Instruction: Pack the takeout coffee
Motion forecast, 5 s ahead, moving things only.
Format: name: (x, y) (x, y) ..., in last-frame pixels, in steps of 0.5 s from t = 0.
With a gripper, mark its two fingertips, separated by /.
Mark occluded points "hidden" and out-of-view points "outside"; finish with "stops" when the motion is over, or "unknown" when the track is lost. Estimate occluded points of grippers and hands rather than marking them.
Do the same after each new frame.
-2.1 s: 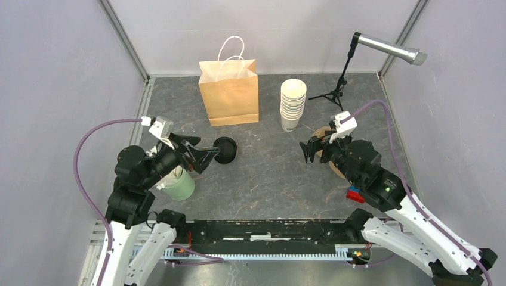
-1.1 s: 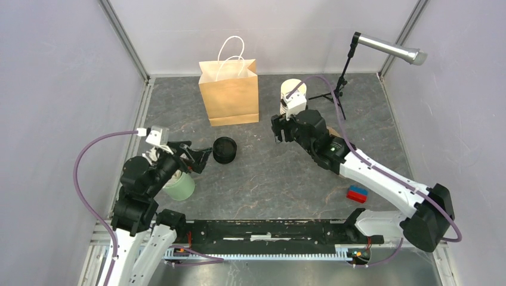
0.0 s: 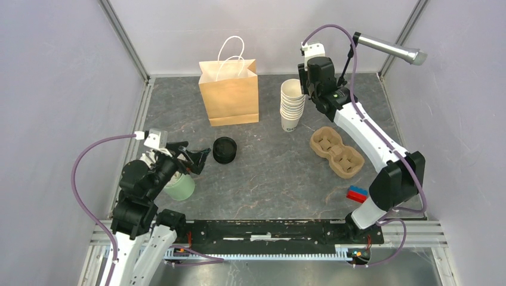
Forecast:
single paper cup: (293, 92) (293, 92) (295, 90) (297, 87) (299, 85) (292, 93) (285, 100) (283, 102) (281, 100) (283, 88) (279, 89)
stack of paper cups: (292, 106) (292, 106) (294, 103) (298, 99) (300, 97) (291, 106) (283, 114) (281, 116) stops
robot's left gripper: (189, 141)/(208, 146) (189, 141)/(208, 146) (189, 141)/(208, 146) (189, 141)/(209, 146) (190, 141)/(209, 146) (193, 131)/(212, 134) (217, 105)/(235, 106) (254, 97)/(269, 97) (265, 95)/(278, 96) (263, 90)/(280, 90) (239, 77)/(260, 79)
robot's right gripper: (306, 81)/(316, 79) (304, 84)/(311, 82) (306, 83)/(306, 82) (307, 77)/(307, 77) (308, 75)/(309, 75) (300, 81)/(300, 81) (295, 91)/(295, 91) (292, 92)/(292, 92) (291, 91)/(291, 91) (295, 77)/(295, 77) (296, 68)/(296, 68)

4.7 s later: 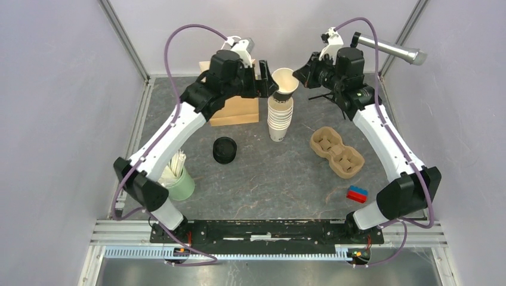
single paper cup: (284, 84) (277, 92) (264, 173) (260, 183) (259, 187) stops
robot's left gripper: (258, 86)/(277, 87) (224, 86)/(246, 90) (208, 124)/(231, 132) (205, 127)/(227, 135) (209, 128)/(229, 135) (213, 127)/(225, 131) (212, 143)/(220, 145) (211, 143)/(216, 144) (214, 144)/(214, 144) (215, 140)/(215, 140) (215, 134)/(215, 134)
robot's right gripper: (295, 73)/(295, 73) (289, 78)/(289, 78) (269, 158)/(269, 158) (263, 173)/(263, 172) (269, 172)/(278, 162) (280, 167)/(297, 151) (285, 170)/(302, 153) (286, 172)/(302, 155) (286, 173)/(302, 157) (282, 175)/(297, 159) (274, 175)/(288, 157)

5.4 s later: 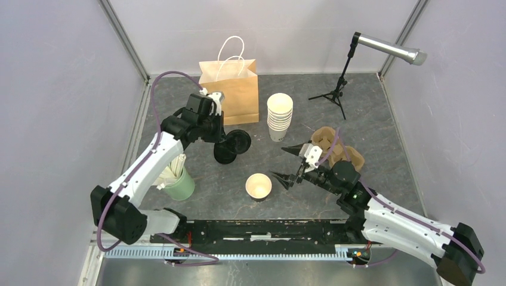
black cup lid: (239, 141) (241, 150) (242, 156) (241, 159) (244, 161) (248, 164) (254, 179) (256, 184) (258, 184) stops
robot's left gripper: (226, 138)/(226, 138) (229, 146)/(229, 146) (230, 153)/(230, 153) (229, 155)/(229, 155) (227, 148)/(230, 148) (221, 127)/(234, 129) (220, 135)/(233, 139) (227, 154)/(238, 158) (236, 164)/(245, 167) (240, 168)/(250, 172) (241, 172)/(252, 176)
robot's right gripper: (269, 171)/(280, 149) (257, 175)/(258, 153) (250, 168)/(249, 161) (247, 168)/(247, 165) (248, 170)/(247, 168) (254, 172)/(255, 168) (260, 185)/(262, 181) (265, 180)/(267, 178) (266, 183)/(267, 182) (267, 184)/(269, 183) (269, 182)/(271, 181)

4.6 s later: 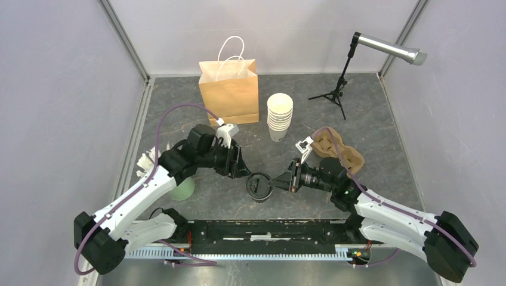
single paper cup: (259, 187) (263, 185) (266, 182) (266, 182) (269, 180) (270, 177) (271, 176) (274, 175) (277, 173) (283, 171) (284, 171)
black cup lid: (259, 185) (262, 184) (264, 183) (265, 180) (267, 178) (269, 175) (271, 173) (273, 173) (275, 171) (275, 166) (281, 158)
robot's left gripper: (240, 169)/(250, 173) (242, 173)/(253, 177) (244, 173)/(255, 178) (245, 174)/(255, 178) (247, 173)/(257, 176) (253, 174)/(263, 177) (260, 172)/(265, 174) (263, 170)/(263, 170) (261, 167)/(264, 167) (256, 161)/(263, 163) (259, 163)/(267, 165)
robot's right gripper: (268, 183)/(269, 182) (270, 182)/(272, 181) (271, 181)/(273, 180) (272, 179)/(273, 179) (275, 175)/(276, 175) (277, 172)/(279, 172) (278, 173)/(281, 172) (279, 171)/(281, 171) (279, 168)/(280, 168) (277, 163)/(277, 163) (285, 154)/(286, 154)

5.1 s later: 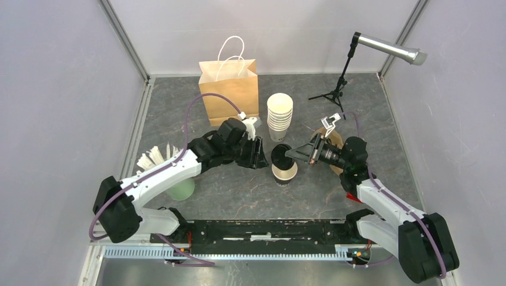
black cup lid: (282, 156) (269, 172) (255, 188) (248, 196) (248, 196) (248, 196) (250, 197) (250, 195) (248, 190) (259, 171) (274, 168)
robot's left gripper: (260, 163)/(268, 165) (263, 162)/(271, 164) (265, 162)/(273, 164) (247, 174)/(258, 176) (236, 186)/(246, 189) (234, 193)/(244, 195) (239, 194)/(242, 195) (241, 192)/(241, 192) (239, 186)/(239, 186) (247, 167)/(247, 167) (266, 164)/(266, 164)
robot's right gripper: (286, 153)/(286, 153) (288, 157)/(289, 157) (292, 153)/(295, 153) (289, 158)/(299, 154) (288, 165)/(295, 162) (282, 169)/(288, 166) (282, 170)/(292, 165) (284, 168)/(295, 161) (285, 168)/(296, 160) (287, 164)/(298, 156) (294, 155)/(307, 148)

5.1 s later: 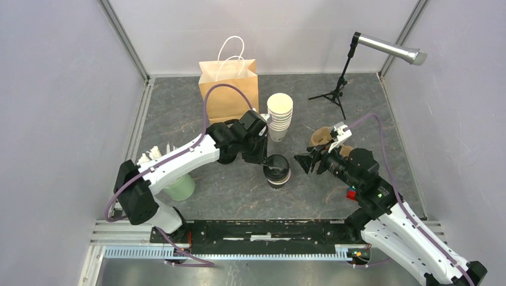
robot's left gripper: (267, 164)/(267, 164) (268, 166)/(268, 166) (268, 167)/(269, 167) (268, 167)/(271, 167) (266, 164)/(271, 165) (267, 161)/(272, 162) (268, 159)/(273, 160) (261, 154)/(272, 156) (259, 163)/(268, 165) (261, 162)/(268, 164) (264, 162)/(271, 163)
robot's right gripper: (294, 155)/(307, 148) (293, 157)/(305, 150) (290, 161)/(303, 154) (287, 165)/(297, 159) (284, 169)/(292, 163) (284, 167)/(291, 162) (282, 166)/(288, 161) (280, 161)/(287, 157) (280, 161)/(283, 158) (281, 163)/(285, 161) (283, 166)/(287, 163)

